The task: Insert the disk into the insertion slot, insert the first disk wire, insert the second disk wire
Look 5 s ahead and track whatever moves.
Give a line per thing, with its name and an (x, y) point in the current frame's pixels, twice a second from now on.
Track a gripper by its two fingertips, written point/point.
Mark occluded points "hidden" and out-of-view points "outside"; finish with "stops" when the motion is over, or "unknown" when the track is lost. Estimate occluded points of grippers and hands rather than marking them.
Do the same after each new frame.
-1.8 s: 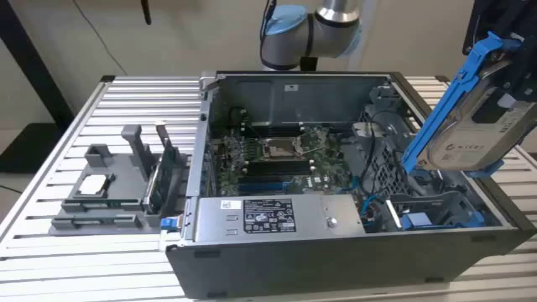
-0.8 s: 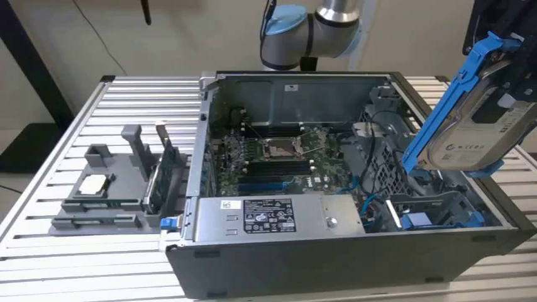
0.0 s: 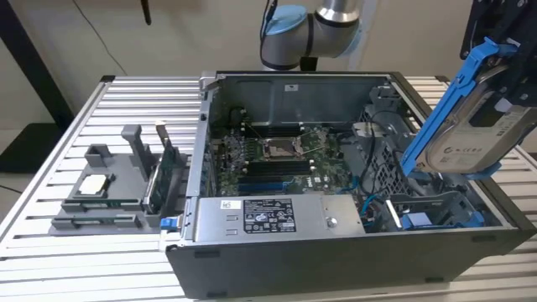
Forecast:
hard disk in blue caddy: (485, 118) (483, 122) (481, 125) (480, 127) (479, 129) (478, 131) (476, 133) (475, 135) (474, 136) (473, 138) (471, 140)
gripper: (464, 110)/(478, 124) (462, 113)/(476, 127) (460, 116)/(473, 130) (458, 119)/(471, 133) (458, 119)/(471, 133) (457, 121)/(470, 135) (455, 124)/(468, 138) (453, 127)/(466, 140) stops

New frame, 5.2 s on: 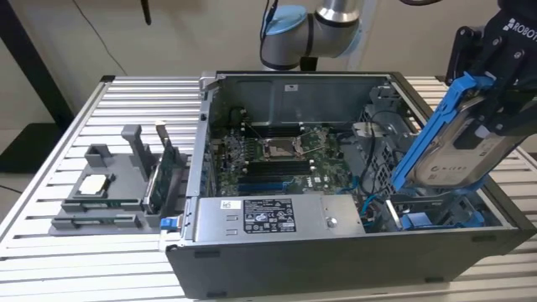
hard disk in blue caddy: (470, 141) (468, 143) (467, 146) (466, 149) (465, 150) (465, 150) (465, 151) (465, 152) (464, 153) stops
gripper: (450, 132)/(462, 146) (448, 134)/(460, 148) (447, 137)/(459, 151) (447, 141)/(459, 155) (447, 143)/(459, 157) (447, 143)/(459, 157) (447, 144)/(459, 157) (447, 144)/(458, 158) (447, 144)/(458, 158) stops

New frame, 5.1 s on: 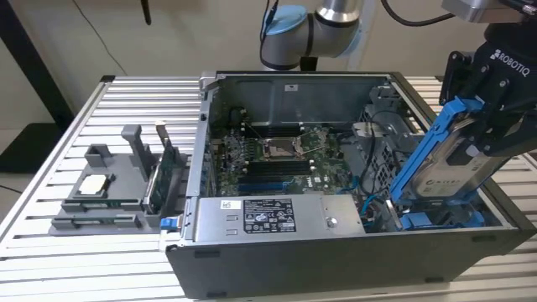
hard disk in blue caddy: (461, 156) (461, 160) (460, 164) (457, 169) (454, 174) (449, 180) (447, 184) (426, 209) (421, 215) stops
gripper: (444, 148)/(455, 162) (448, 151)/(459, 165) (447, 157)/(458, 171) (444, 161)/(455, 175) (441, 165)/(451, 179) (435, 173)/(445, 187) (434, 174)/(444, 188) (433, 171)/(446, 190) (435, 169)/(448, 188) (437, 166)/(450, 185) (434, 161)/(447, 180)

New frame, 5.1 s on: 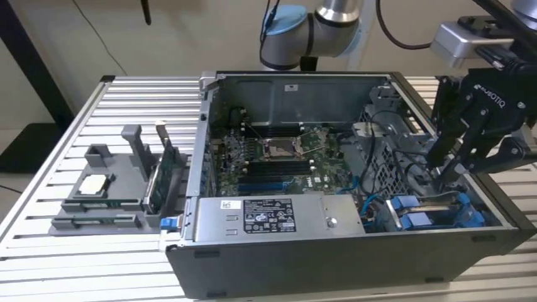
gripper: (434, 160)/(447, 178) (432, 158)/(444, 175) (430, 155)/(442, 172) (422, 145)/(433, 161) (423, 144)/(434, 160) (424, 145)/(435, 161) (424, 146)/(436, 162) (425, 146)/(436, 162) (425, 146)/(436, 162) (426, 147)/(437, 162) (429, 147)/(441, 163)

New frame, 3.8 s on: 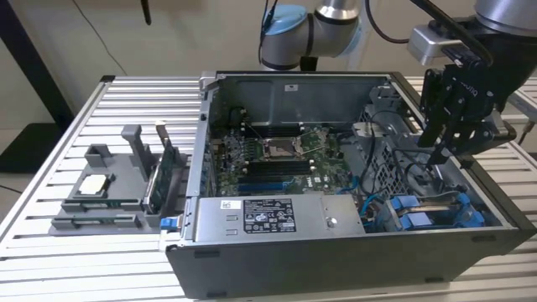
gripper: (425, 146)/(436, 162) (425, 147)/(436, 162) (428, 147)/(439, 162) (431, 149)/(443, 165) (430, 151)/(442, 167) (429, 149)/(440, 166) (431, 151)/(442, 168) stops

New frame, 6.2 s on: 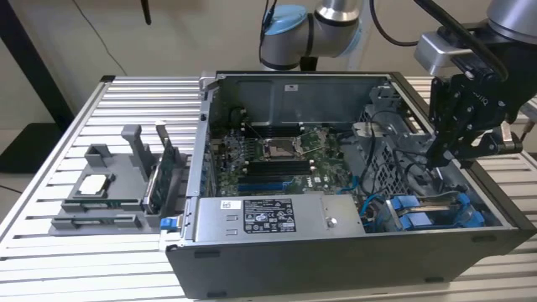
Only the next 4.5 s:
gripper: (434, 158)/(438, 163) (434, 158)/(438, 163) (435, 161)/(438, 166) (437, 164)/(440, 169) (438, 167)/(442, 172) (441, 171)/(444, 176) (441, 173)/(445, 179) (442, 175)/(446, 180) stops

